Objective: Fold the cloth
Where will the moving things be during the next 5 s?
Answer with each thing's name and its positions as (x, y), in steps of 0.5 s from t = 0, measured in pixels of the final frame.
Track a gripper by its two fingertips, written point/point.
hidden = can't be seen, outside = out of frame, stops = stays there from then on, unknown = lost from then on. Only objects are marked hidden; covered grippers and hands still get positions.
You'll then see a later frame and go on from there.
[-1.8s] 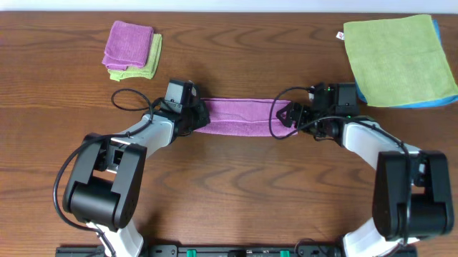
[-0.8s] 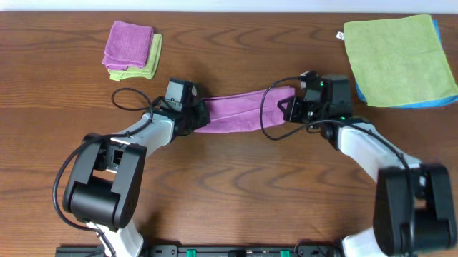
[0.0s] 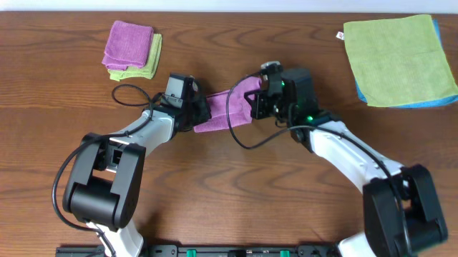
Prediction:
purple cloth: (229, 107) (218, 107) (214, 109) (209, 110) (205, 111) (203, 112) stops
robot's left gripper: (208, 111)/(208, 111) (198, 106)/(198, 105) (176, 113)/(177, 113) (179, 122)/(179, 122) (180, 119)/(181, 119) (179, 119)/(179, 119) (160, 106)/(160, 105) (150, 115)/(175, 101) (159, 122)/(181, 103) (165, 125)/(185, 104) (170, 145)/(188, 124)
robot's right gripper: (245, 95)/(245, 95) (224, 97)/(224, 97) (221, 100)/(221, 100) (212, 105)/(212, 105) (207, 113)/(207, 113) (186, 116)/(200, 107) (176, 111)/(197, 97) (215, 98)/(245, 86) (306, 127)/(339, 117) (313, 172)/(345, 166) (313, 172)/(344, 166)

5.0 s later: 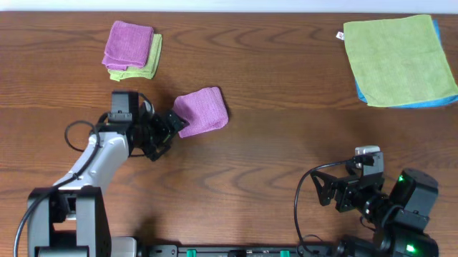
purple cloth: (200, 112) (201, 110) (203, 108) (208, 99) (209, 96) (209, 94) (204, 82) (194, 55) (167, 16) (139, 3) (132, 10)
robot's left gripper: (169, 144)/(188, 123) (174, 146)/(188, 123) (187, 134)/(199, 117) (196, 121)/(203, 111) (202, 117)/(203, 117) (202, 104)/(203, 104) (202, 92)/(202, 92) (189, 41)/(189, 40) outside outside outside

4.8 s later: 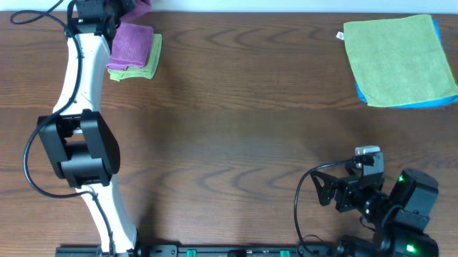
purple cloth: (132, 6) (133, 16) (135, 27) (136, 34) (135, 37) stops
robot's left gripper: outside (125, 9)/(126, 8) (128, 25)/(129, 24) (131, 45)/(132, 45) (124, 41)/(131, 37) (120, 35)/(130, 30) (126, 11)/(126, 11) (131, 35)/(131, 34) (127, 44)/(128, 44) (121, 40)/(130, 37) (99, 40)/(132, 30)

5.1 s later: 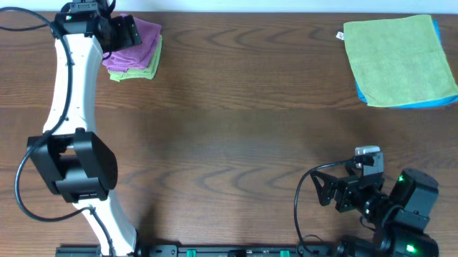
robot's left gripper: (100, 45)/(133, 35) (99, 80)/(133, 67) (73, 105)/(114, 89) (73, 125)/(113, 107) (91, 141)/(129, 130) (102, 163)/(140, 160) (110, 171)/(147, 169) (116, 174)/(151, 174) stops

